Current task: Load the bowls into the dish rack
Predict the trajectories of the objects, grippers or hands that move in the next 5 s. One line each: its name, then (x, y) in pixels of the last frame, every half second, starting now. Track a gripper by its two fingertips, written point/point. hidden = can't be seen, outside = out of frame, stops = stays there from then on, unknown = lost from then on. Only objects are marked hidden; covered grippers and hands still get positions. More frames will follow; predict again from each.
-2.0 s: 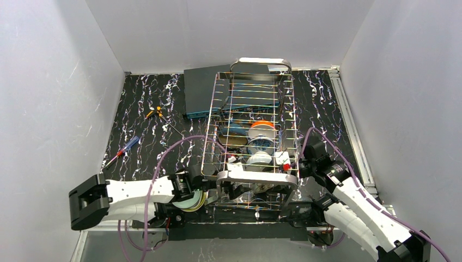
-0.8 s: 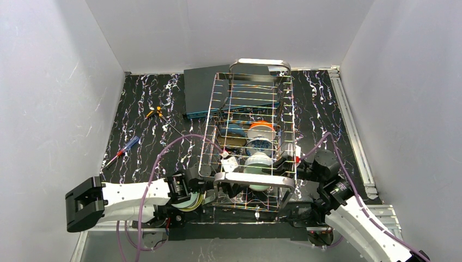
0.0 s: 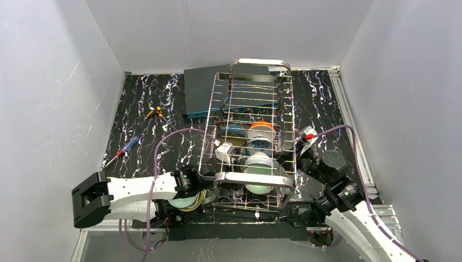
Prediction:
left gripper: (245, 177)/(243, 186) (243, 180)/(241, 188) (241, 177)/(237, 185) (248, 169)/(244, 177) (249, 169)/(245, 177) (245, 172)/(240, 181) (235, 175)/(231, 185) (235, 175)/(231, 185) (237, 175)/(232, 185) (237, 172)/(233, 183) (237, 169)/(234, 182)
right gripper: (276, 158)/(280, 170) (275, 157)/(281, 169) (273, 163)/(278, 175) (269, 170)/(274, 183) (268, 170)/(273, 183) (270, 172)/(274, 183) (263, 179)/(266, 189) (263, 182)/(266, 191) (253, 191)/(266, 195) (251, 189)/(265, 193) (250, 188)/(264, 191)

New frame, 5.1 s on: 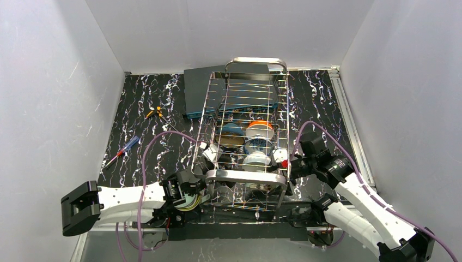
pale green bowl: (181, 194) (181, 194) (182, 194) (182, 194) (182, 194) (182, 194) (182, 194) (181, 193) (183, 193) (183, 188) (180, 180)
left gripper: (238, 169)/(235, 182) (237, 168)/(234, 181) (236, 169)/(233, 182) (236, 169)/(233, 182) (234, 168)/(231, 180) (225, 165)/(222, 176) (207, 166)/(204, 177) (175, 177)/(170, 187) (176, 190)/(169, 195) (177, 188)/(170, 193) (174, 184)/(167, 189)
right gripper: (250, 188)/(264, 191) (250, 190)/(265, 193) (250, 190)/(265, 192) (250, 190)/(264, 194) (258, 186)/(264, 193) (269, 167)/(274, 180) (276, 155)/(282, 170) stops

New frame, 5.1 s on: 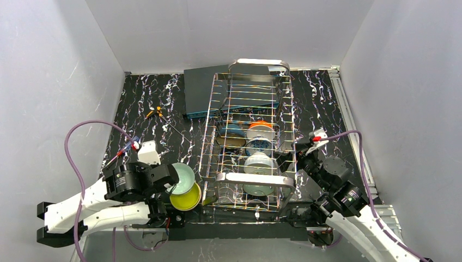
pale green bowl: (179, 179) (183, 190) (184, 194) (186, 191) (186, 191) (186, 192) (188, 191) (188, 189) stops
left gripper: (173, 183)/(166, 188) (182, 189)/(175, 195) (182, 189)/(175, 195) (189, 186)/(182, 192) (188, 185)/(181, 191) (192, 182)/(185, 189) (198, 179)/(191, 185) (198, 178)/(191, 184) (193, 180)/(186, 186) stops
right gripper: (277, 157)/(282, 171) (277, 157)/(282, 171) (289, 120)/(295, 141) (282, 107)/(290, 129) (278, 110)/(286, 131) (276, 111)/(286, 132) stops

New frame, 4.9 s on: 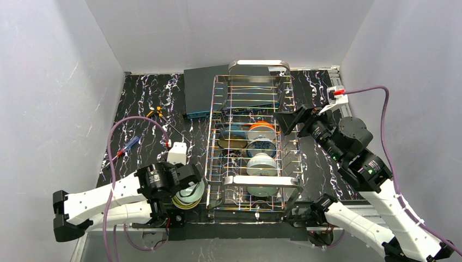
wire dish rack: (253, 140) (253, 140) (253, 140) (257, 139) (268, 137) (283, 134) (274, 133) (258, 132) stops
pale green bowl: (262, 181) (262, 181) (262, 181) (264, 181) (270, 180) (278, 178) (272, 176) (262, 175) stops
pale green bowl: (189, 189) (193, 182) (193, 172) (211, 167) (219, 161) (220, 156) (221, 157) (222, 158) (223, 159) stops
left gripper: (195, 183)/(188, 190) (191, 183)/(183, 188) (183, 170)/(178, 175) (202, 161)/(198, 167) (210, 152)/(206, 158) (211, 147)/(207, 153) (212, 148)/(209, 154) (212, 148)/(208, 154) (213, 150)/(210, 156) stops
right gripper: (275, 113)/(284, 134) (275, 114)/(284, 135) (277, 118)/(287, 140) (282, 119)/(292, 141) (295, 121)/(304, 143) (312, 123)/(318, 146) (298, 119)/(304, 141) (278, 117)/(287, 137) (279, 117)/(290, 137) (286, 118)/(297, 139) (295, 135)/(301, 154)

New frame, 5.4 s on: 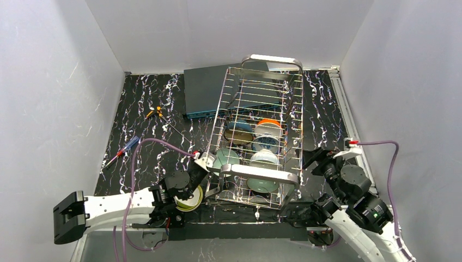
pale green bowl: (225, 161) (227, 156) (233, 156) (235, 154) (235, 153) (234, 153) (236, 156) (237, 159) stops
left gripper: (217, 152)/(213, 158) (221, 146)/(217, 152) (225, 144)/(221, 150) (226, 143)/(222, 149) (225, 142)/(222, 148) (225, 141)/(222, 146) (227, 146)/(224, 151) (230, 147)/(227, 152) (230, 145)/(227, 150) (229, 143)/(226, 148) (220, 140)/(220, 149)
right gripper: (302, 151)/(304, 168) (279, 153)/(282, 167) (263, 156)/(276, 165) (256, 154)/(272, 162) (259, 156)/(273, 164) (253, 153)/(269, 159) (248, 156)/(259, 147) (243, 158)/(254, 145) (242, 156)/(252, 144) stops

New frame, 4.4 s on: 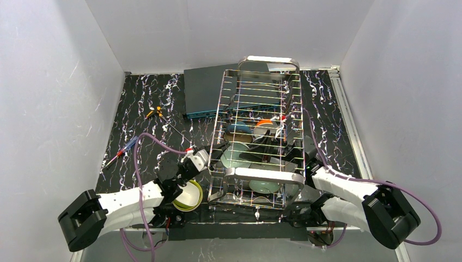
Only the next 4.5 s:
left gripper: (230, 143)/(227, 148) (222, 140)/(220, 148) (204, 141)/(219, 151) (217, 148)/(224, 158) (230, 154)/(229, 166) (233, 149)/(240, 160) (232, 147)/(242, 157) (229, 147)/(239, 157) (231, 148)/(239, 157) (234, 149)/(241, 158)
right gripper: (239, 156)/(250, 144) (240, 154)/(251, 145) (242, 151)/(253, 143) (243, 150)/(253, 142) (243, 149)/(254, 142) (244, 149)/(255, 142) (244, 151)/(255, 142) (244, 155)/(254, 142) (245, 157)/(256, 144) (247, 160)/(259, 147)

